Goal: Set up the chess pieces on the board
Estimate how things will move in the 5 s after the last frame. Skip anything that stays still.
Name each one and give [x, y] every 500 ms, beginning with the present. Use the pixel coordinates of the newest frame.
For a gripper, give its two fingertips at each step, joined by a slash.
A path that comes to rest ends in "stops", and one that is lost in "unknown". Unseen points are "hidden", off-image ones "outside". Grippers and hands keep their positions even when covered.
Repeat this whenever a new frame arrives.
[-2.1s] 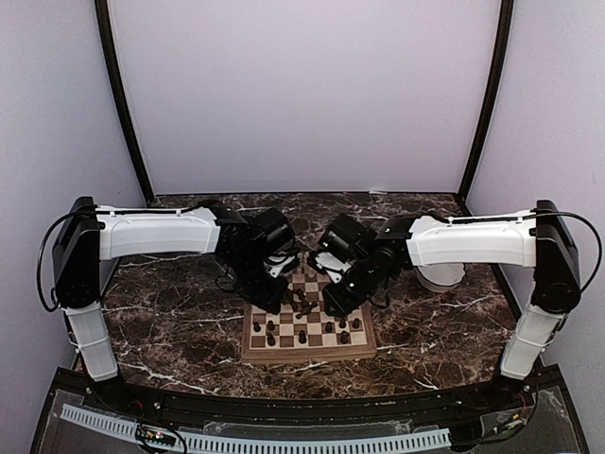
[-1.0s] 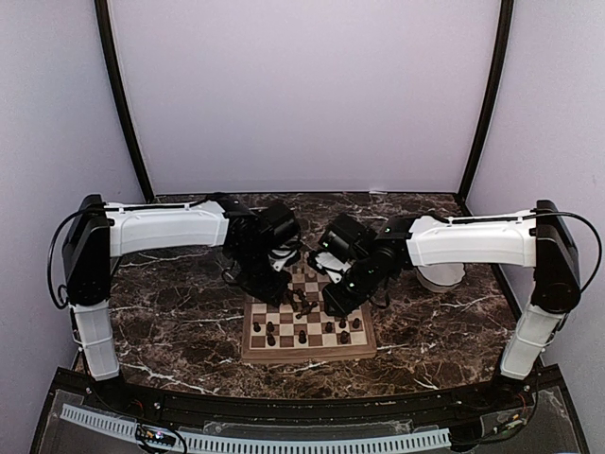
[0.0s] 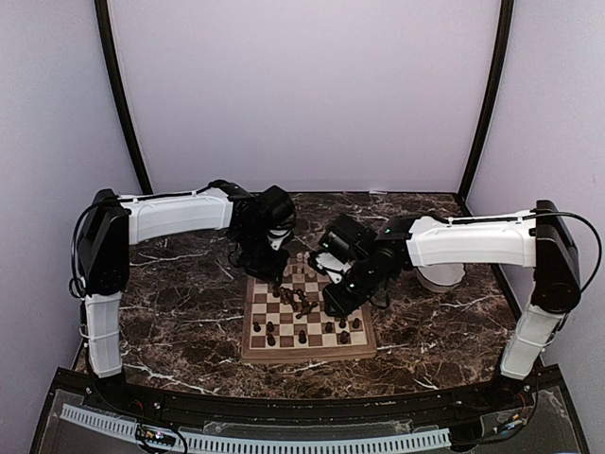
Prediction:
dark chess rook: [276, 291] [276, 291] [260, 299] [244, 308] [243, 320] [252, 334] [254, 338] stops
robot's left gripper: [271, 282]/[280, 285] [272, 285]/[281, 288] [272, 289]/[276, 290] [245, 286]/[249, 288] [239, 323]/[243, 326] [253, 336]/[256, 339] [254, 331]/[258, 334] [254, 334]/[258, 337] [249, 330]/[261, 337] [264, 262]/[279, 269] [269, 291]/[284, 297]

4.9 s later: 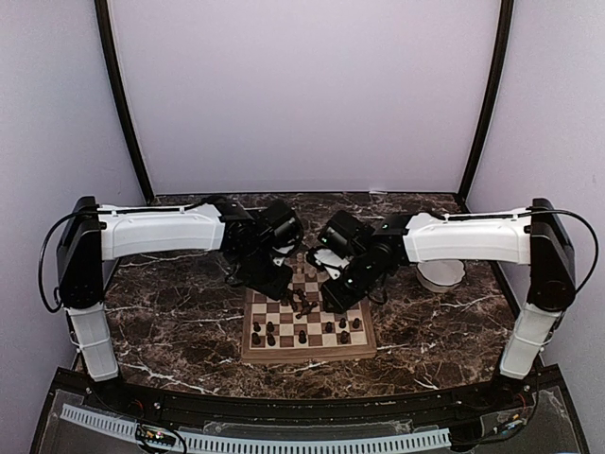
dark chess bishop: [285, 298] [285, 299] [285, 300] [285, 301] [284, 297] [287, 289] [294, 286] [299, 286] [301, 287] [304, 290] [308, 284]
robot's left gripper: [268, 289]/[283, 295] [275, 296]/[287, 301] [279, 303]/[288, 307] [280, 304]/[287, 306] [270, 305]/[276, 307] [284, 299]/[288, 302] [292, 298]/[296, 301] [296, 295]/[300, 298] [297, 295]/[301, 298] [291, 288]/[300, 295] [261, 287]/[272, 295]
robot's right gripper: [326, 308]/[337, 301] [336, 306]/[347, 299] [338, 308]/[350, 301] [339, 306]/[350, 299] [340, 303]/[352, 297] [326, 273]/[338, 268] [305, 276]/[315, 276] [298, 275]/[307, 278] [297, 277]/[300, 278] [302, 279]/[304, 280] [309, 275]/[311, 275]

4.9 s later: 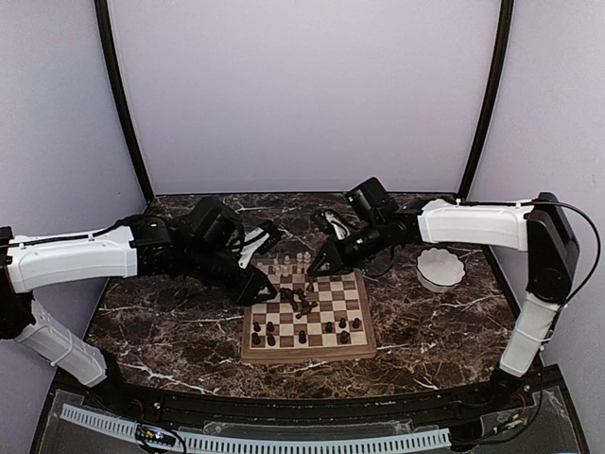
dark chess bishop: [310, 285] [295, 283] [301, 267] hidden hidden [307, 336] [296, 334] [293, 335] stops
robot's left gripper: [265, 287]/[275, 295] [238, 271]/[254, 276] [225, 268]/[242, 270] [236, 261]/[252, 262] [238, 265]/[254, 266] [243, 279]/[256, 280] [237, 286]/[250, 287] [237, 286]/[250, 287] [238, 287]/[250, 288] [245, 302]/[256, 307] [289, 320]/[295, 329]
robot's right gripper: [309, 274]/[311, 274] [288, 284]/[290, 282] [297, 257]/[300, 255] [315, 300]/[317, 298] [308, 325]/[311, 322] [309, 330]/[311, 327] [298, 331]/[300, 328] [295, 333]/[297, 330] [294, 336]/[299, 329] [303, 320]/[312, 310] [352, 283]/[365, 276]

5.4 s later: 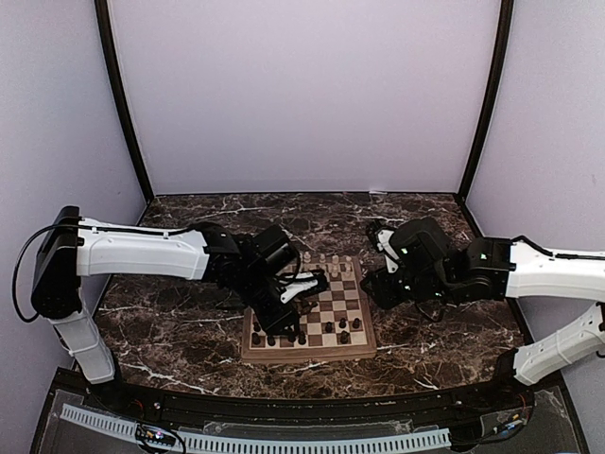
dark chess bishop: [291, 336] [291, 336] [291, 336] [288, 336] [277, 338] [263, 338] [252, 337] [246, 331] [256, 285] [252, 281] [249, 276]
robot's left gripper: [292, 325]/[298, 334] [289, 326]/[295, 335] [288, 330]/[292, 336] [288, 330]/[290, 334] [276, 332]/[278, 335] [252, 334]/[255, 337] [246, 331]/[249, 334] [241, 326]/[244, 329] [250, 280]/[253, 282] [244, 273]/[247, 274] [242, 270]/[245, 272]
robot's right gripper: [362, 284]/[376, 278] [359, 289]/[373, 283] [358, 291]/[371, 285] [343, 308]/[354, 301] [318, 329]/[327, 320] [289, 328]/[298, 316] [282, 326]/[291, 314] [280, 325]/[289, 314] [313, 313]/[322, 302] [305, 346]/[313, 333] [300, 341]/[306, 331]

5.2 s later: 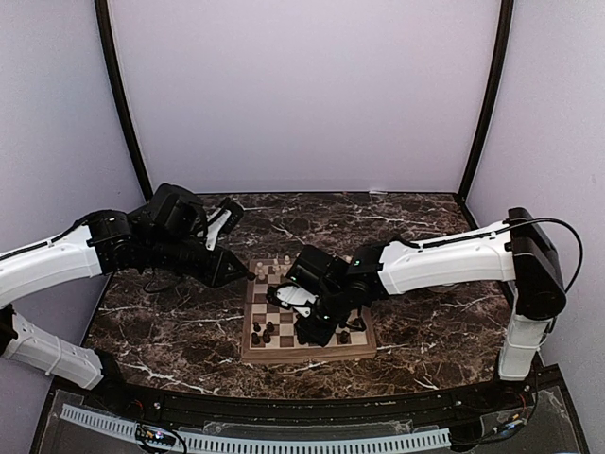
dark chess bishop: [248, 274] [261, 294] [274, 314] [286, 331] [284, 332] [285, 332] [286, 331] [289, 325] [281, 319] [281, 318] [285, 325]
tall dark chess piece: [302, 337] [315, 337] [327, 338] [338, 339] [335, 340] [335, 340] [334, 340] [331, 331] stops
robot's left gripper: [242, 271]/[245, 272] [252, 284]/[255, 285] [279, 321]/[282, 324] [283, 326]/[286, 329] [281, 327]/[283, 330] [282, 328]/[285, 331] [283, 327]/[286, 330] [283, 321]/[286, 324] [276, 314]/[280, 316] stops
robot's right gripper: [300, 340]/[304, 333] [305, 334]/[307, 330] [333, 333]/[336, 330] [338, 338]/[340, 335] [334, 338]/[336, 335] [335, 338]/[337, 335] [335, 337]/[337, 334] [332, 327]/[334, 325] [331, 329]/[333, 326] [330, 334]/[332, 331] [326, 325]/[333, 315]

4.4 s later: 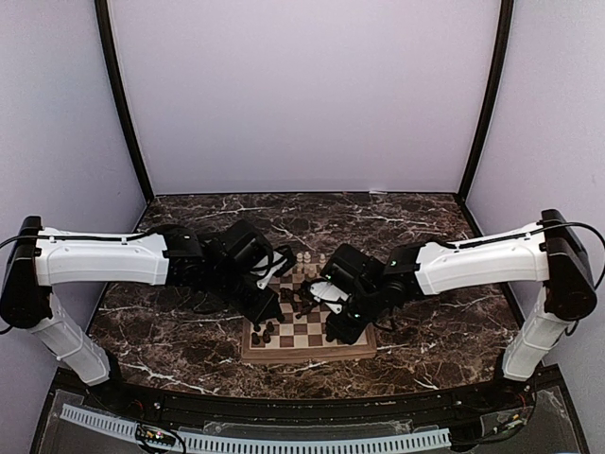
dark chess bishop: [280, 317] [284, 323] [288, 329] [290, 332] [288, 335] [286, 339] stops
robot's left gripper: [275, 311]/[279, 314] [275, 311]/[278, 314] [283, 325]/[286, 328] [287, 329]/[290, 332] [285, 332]/[287, 335] [281, 332]/[286, 339] [272, 327]/[282, 338] [269, 307]/[281, 317] [266, 296]/[279, 304] stops
robot's right gripper: [330, 333]/[332, 331] [328, 334]/[335, 325] [335, 309]/[343, 300] [336, 315]/[344, 308] [335, 317]/[343, 309] [331, 325]/[339, 317] [324, 324]/[332, 316] [326, 330]/[333, 323] [328, 331]/[332, 326] [328, 333]/[332, 330] [328, 331]/[335, 323]

